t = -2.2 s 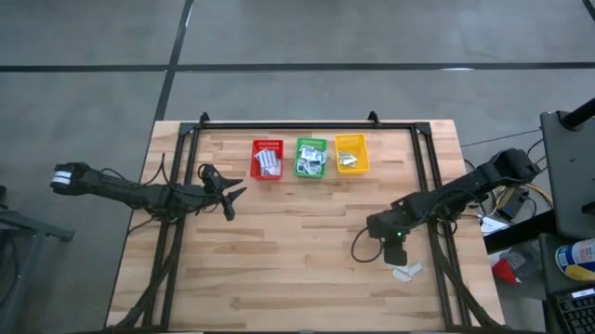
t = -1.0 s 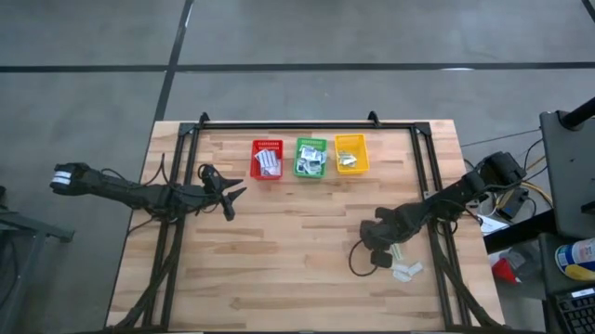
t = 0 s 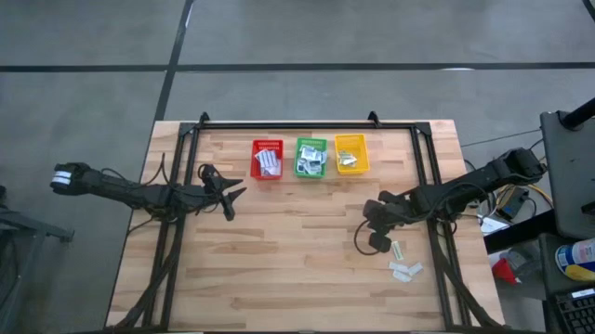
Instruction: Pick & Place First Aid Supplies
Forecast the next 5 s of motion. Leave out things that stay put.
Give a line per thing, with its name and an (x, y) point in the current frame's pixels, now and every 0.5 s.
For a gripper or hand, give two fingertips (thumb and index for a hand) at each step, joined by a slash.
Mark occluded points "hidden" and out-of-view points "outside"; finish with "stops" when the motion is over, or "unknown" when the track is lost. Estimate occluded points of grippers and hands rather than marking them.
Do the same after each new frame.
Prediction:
green plastic basket: hidden hidden hidden hidden (563, 148) (575, 109) (589, 56) hidden hidden hidden hidden
human hand: outside outside outside outside (549, 124)/(539, 143) (565, 85)/(556, 106) (585, 32)/(578, 57) outside outside outside outside
robot's right gripper: (368, 226)/(368, 226) (377, 236)/(377, 234) (374, 241)/(377, 232) (371, 241)/(373, 234) (371, 234)/(371, 233) (365, 230)/(365, 230) (347, 219)/(347, 219) (327, 170)/(327, 170) (353, 137)/(353, 136) (351, 152)/(351, 152) (345, 155)/(345, 155)

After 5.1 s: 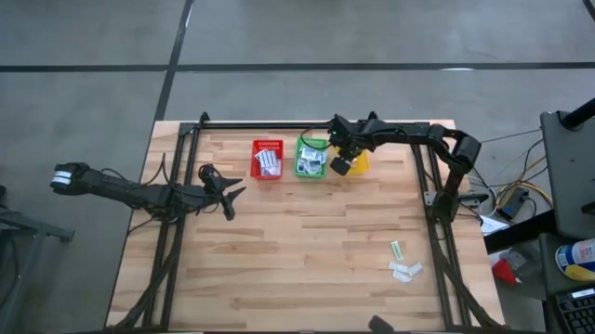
robot's right gripper: (344, 154)/(344, 154) (340, 155)/(342, 150) (349, 158)/(351, 153) (364, 179)/(366, 177) (387, 217)/(388, 215) (401, 243)/(401, 240) (399, 262)/(399, 259) (396, 267)/(396, 261) (394, 270)/(394, 260) (392, 267)/(393, 258) (389, 264)/(391, 256)

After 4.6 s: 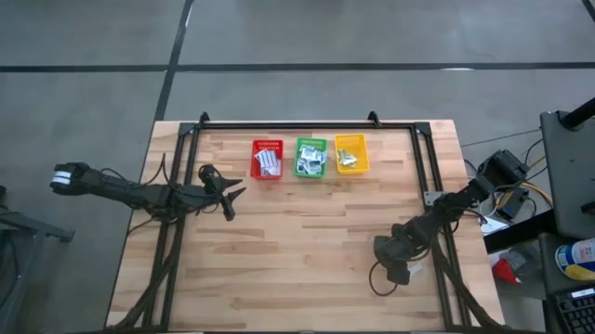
robot's right gripper: (391, 266)/(392, 258) (387, 263)/(389, 255) (382, 257)/(383, 249) (383, 258)/(384, 251) (382, 276)/(382, 270) (393, 278)/(393, 273) (393, 277)/(394, 272) (394, 280)/(394, 277) (396, 276)/(396, 272) (393, 270)/(394, 266) (381, 262)/(381, 259)

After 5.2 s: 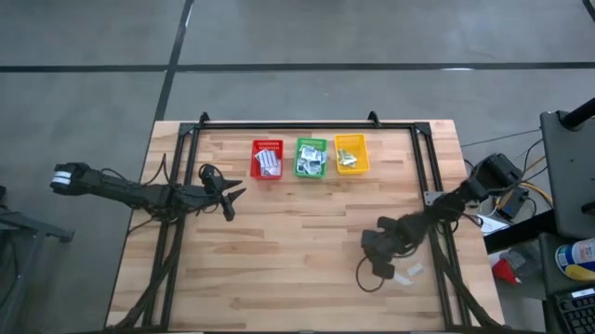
white wrapped packet: hidden hidden hidden hidden hidden hidden (390, 244) hidden (347, 204) (331, 192) (324, 178)
robot's right gripper: (375, 254)/(376, 251) (372, 249)/(373, 245) (374, 249)/(374, 245) (373, 248)/(374, 239) (372, 246)/(373, 238) (376, 241)/(376, 240) (375, 238)/(375, 238) (368, 228)/(368, 228) (336, 199)/(336, 199) (332, 188)/(332, 188) (322, 175)/(322, 175)

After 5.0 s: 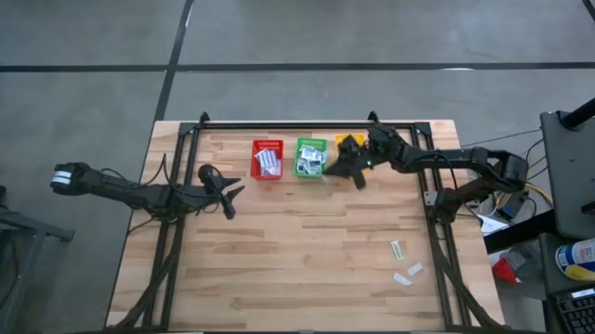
white wrapped packet: (324, 178) hidden hidden hidden hidden (340, 148) stops
robot's right gripper: (322, 175)/(322, 175) (351, 141)/(351, 141) (350, 148)/(350, 148) (341, 147)/(342, 147) (342, 149)/(345, 146) (360, 170)/(361, 168) (388, 222)/(388, 222) (401, 238)/(403, 236) (398, 240)/(404, 236) (396, 242)/(402, 238) (399, 251)/(405, 247)

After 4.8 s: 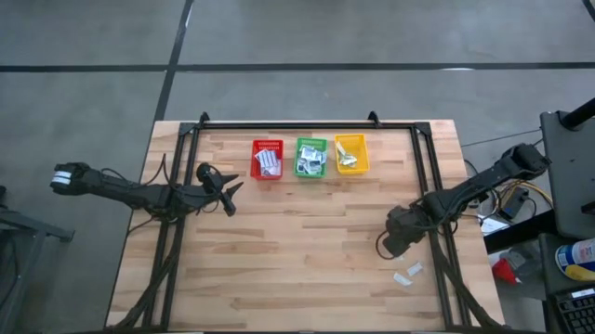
green and white packet: (397, 250) hidden hidden hidden hidden (376, 226) (374, 196) (370, 169) hidden hidden hidden
robot's right gripper: (399, 248)/(405, 244) (398, 251)/(404, 246) (400, 250)/(404, 248) (403, 250)/(403, 249) (393, 246)/(393, 246) (370, 229)/(370, 229) (386, 222)/(386, 222) (369, 167)/(369, 167) (360, 149)/(360, 149) (348, 148)/(348, 148) (346, 160)/(347, 159)

